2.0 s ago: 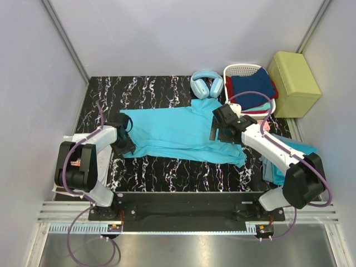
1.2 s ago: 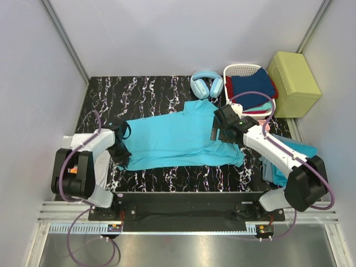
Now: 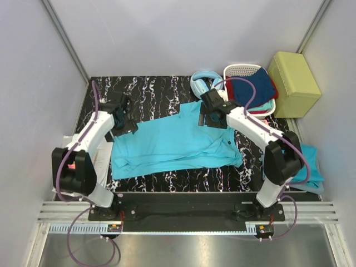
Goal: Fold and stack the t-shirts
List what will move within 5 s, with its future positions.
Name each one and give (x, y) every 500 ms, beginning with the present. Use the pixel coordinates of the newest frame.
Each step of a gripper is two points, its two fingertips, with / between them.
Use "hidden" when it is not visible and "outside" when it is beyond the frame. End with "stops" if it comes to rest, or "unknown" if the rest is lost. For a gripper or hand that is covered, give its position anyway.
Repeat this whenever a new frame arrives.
robot's left gripper: (114, 141)/(132, 133) (123, 119)/(140, 113) (123, 120)/(140, 115) (124, 126)/(140, 120) (124, 127)/(141, 121) (123, 130)/(140, 124) (113, 131)/(128, 124) (118, 130)/(124, 127) (122, 128)/(122, 128) (132, 121)/(132, 121) (132, 117)/(132, 117)
robot's right gripper: (203, 125)/(218, 126) (191, 103)/(196, 104) (190, 100)/(196, 101) (189, 103)/(194, 104) (188, 104)/(194, 105) (191, 105)/(191, 105) (191, 105)/(191, 105) (192, 107)/(192, 107) (193, 107)/(193, 107) (201, 94)/(201, 94) (208, 103)/(208, 103)

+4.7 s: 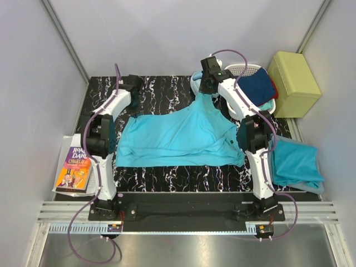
turquoise t-shirt: (182, 137) (181, 141) (182, 144) (183, 147) (184, 150) (185, 153) stops
robot's left gripper: (135, 117)/(135, 117) (128, 122)/(128, 122) (126, 129)/(126, 129) (128, 138)/(128, 138) (128, 143)/(128, 143) (128, 147)/(129, 147) (118, 138)/(135, 132) (128, 136)/(139, 133) (129, 141)/(137, 139) (124, 140)/(136, 137) (124, 140)/(139, 136)
robot's right gripper: (203, 93)/(203, 93) (214, 112)/(214, 112) (217, 114)/(217, 114) (218, 129)/(218, 129) (223, 141)/(223, 141) (224, 147)/(224, 147) (218, 130)/(227, 132) (216, 127)/(216, 127) (218, 139)/(218, 139) (218, 139)/(223, 140) (215, 140)/(224, 142)

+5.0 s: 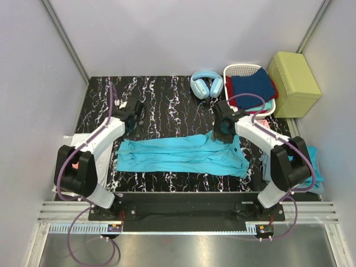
robot's left gripper: (124, 140)/(139, 136) (129, 145)/(144, 142) (129, 146)/(144, 143) (130, 138)/(144, 134) (127, 138)/(140, 134) (127, 141)/(141, 136) (127, 143)/(140, 139) (128, 144)/(141, 139) (129, 145)/(143, 141) stops
robot's right gripper: (215, 140)/(224, 142) (216, 157)/(225, 159) (215, 155)/(225, 157) (214, 134)/(224, 137) (217, 133)/(223, 136) (216, 138)/(222, 140) (217, 143)/(221, 144) (216, 140)/(222, 142) (210, 141)/(216, 143) (210, 143)/(215, 145) (212, 143)/(212, 143)

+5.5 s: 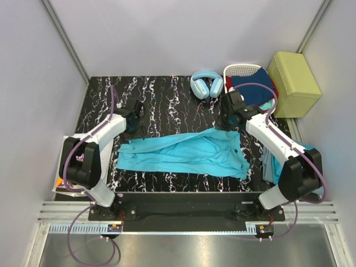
robot's left gripper: (129, 143)/(143, 139) (131, 150)/(144, 146) (124, 145)/(135, 141) (125, 157)/(134, 153) (128, 152)/(132, 150) (129, 152)/(132, 151) (127, 153)/(134, 149) (127, 153)/(134, 149) (131, 153)/(132, 152) (129, 150)/(132, 148) (128, 150)/(132, 149)
robot's right gripper: (217, 128)/(217, 128) (218, 129)/(218, 129) (219, 130)/(219, 130) (219, 131)/(219, 131) (219, 133)/(219, 133) (219, 135)/(219, 135) stops

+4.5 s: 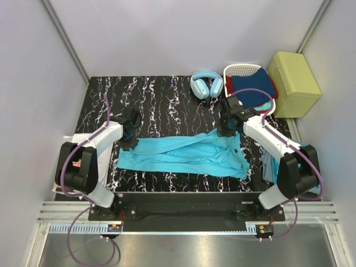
turquoise t-shirt: (186, 155) (186, 155) (187, 154) (188, 152) (190, 151) stops
robot's left gripper: (129, 150)/(132, 148) (128, 151)/(132, 149) (130, 152)/(131, 151) (131, 152)/(131, 152) (128, 123)/(129, 123) (127, 130)/(129, 129) (130, 136)/(132, 135) (131, 151)/(136, 149) (131, 151)/(135, 149) (131, 143)/(136, 142) (131, 146)/(135, 144)
robot's right gripper: (219, 135)/(219, 135) (220, 136)/(220, 136) (220, 136)/(220, 136) (220, 136)/(220, 136) (221, 127)/(221, 127) (222, 127)/(222, 127) (222, 127)/(222, 127) (222, 129)/(222, 129) stops

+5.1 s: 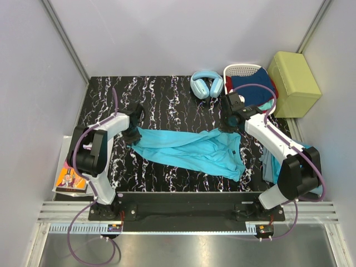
turquoise t-shirt: (192, 151) (190, 149) (187, 147) (180, 133) (177, 132) (183, 141) (178, 142) (169, 140) (168, 132) (171, 127) (169, 123)
robot's left gripper: (131, 145)/(134, 144) (132, 143)/(132, 143) (130, 113)/(130, 113) (115, 102)/(115, 102) (103, 113)/(103, 113) (96, 126)/(96, 126) (89, 126)/(89, 126) (90, 111)/(90, 111) (104, 88)/(104, 88) (108, 83)/(108, 83) (110, 81)/(110, 81)
robot's right gripper: (222, 131)/(222, 131) (222, 131)/(222, 131) (222, 119)/(222, 119) (232, 93)/(232, 93) (245, 98)/(245, 98) (266, 107)/(266, 107) (257, 105)/(257, 105) (230, 96)/(230, 96) (226, 84)/(226, 84) (216, 75)/(216, 75) (207, 71)/(207, 71)

